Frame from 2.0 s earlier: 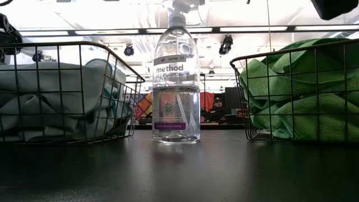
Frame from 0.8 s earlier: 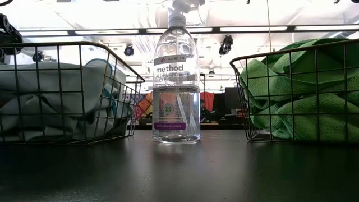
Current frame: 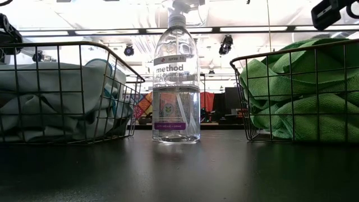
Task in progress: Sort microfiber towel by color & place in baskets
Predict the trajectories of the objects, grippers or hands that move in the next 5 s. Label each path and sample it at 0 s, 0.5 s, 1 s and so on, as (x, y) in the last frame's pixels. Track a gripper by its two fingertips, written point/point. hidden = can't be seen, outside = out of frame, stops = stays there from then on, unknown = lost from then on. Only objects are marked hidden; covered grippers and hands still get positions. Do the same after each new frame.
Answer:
robot's right gripper: outside outside outside/(325, 2) outside/(318, 10) (318, 7)/(302, 20) (276, 44)/(272, 50) (271, 64)/(275, 68) (282, 83)/(289, 87) (283, 92)/(289, 95) stops

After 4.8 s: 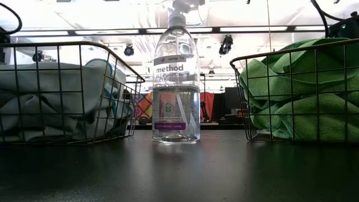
robot's left gripper: outside outside outside (79, 28)/(61, 20) (89, 40)/(76, 33) (105, 54)/(99, 46) (102, 50)/(96, 43) (93, 38)/(86, 30) (86, 25)/(78, 16) (82, 20)/(72, 11) (74, 11)/(63, 2)

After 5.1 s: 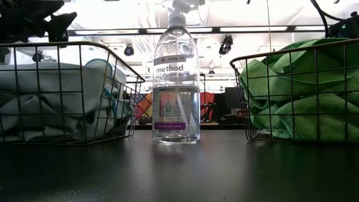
robot's left gripper: (75, 13)/(63, 4) (82, 32)/(72, 24) stops

